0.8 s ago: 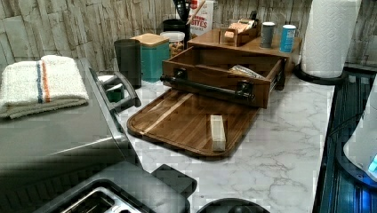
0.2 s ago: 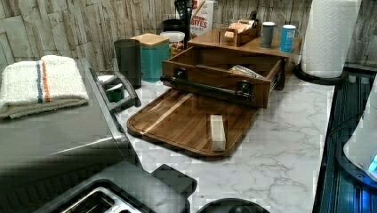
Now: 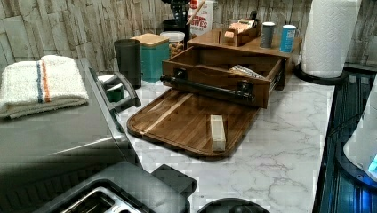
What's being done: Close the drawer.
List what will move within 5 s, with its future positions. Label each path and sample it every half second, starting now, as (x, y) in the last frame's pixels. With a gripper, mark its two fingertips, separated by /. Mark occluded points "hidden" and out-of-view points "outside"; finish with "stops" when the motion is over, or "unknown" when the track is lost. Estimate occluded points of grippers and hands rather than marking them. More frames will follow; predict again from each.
wooden drawer with black bar handle: (222, 76) (222, 76) (222, 76) (222, 76) (222, 76) (222, 76) (222, 76) (222, 76) (224, 74) (229, 69) (234, 64)
black robot gripper: (181, 31)/(184, 31) (178, 47)/(181, 47) (169, 58)/(173, 58) (160, 64)/(163, 64) (170, 84)/(174, 83) (182, 112)/(186, 110) (183, 110)/(186, 109) (190, 108)/(194, 107) (200, 98)/(203, 97) (210, 88)/(213, 87) (218, 81)/(221, 79)

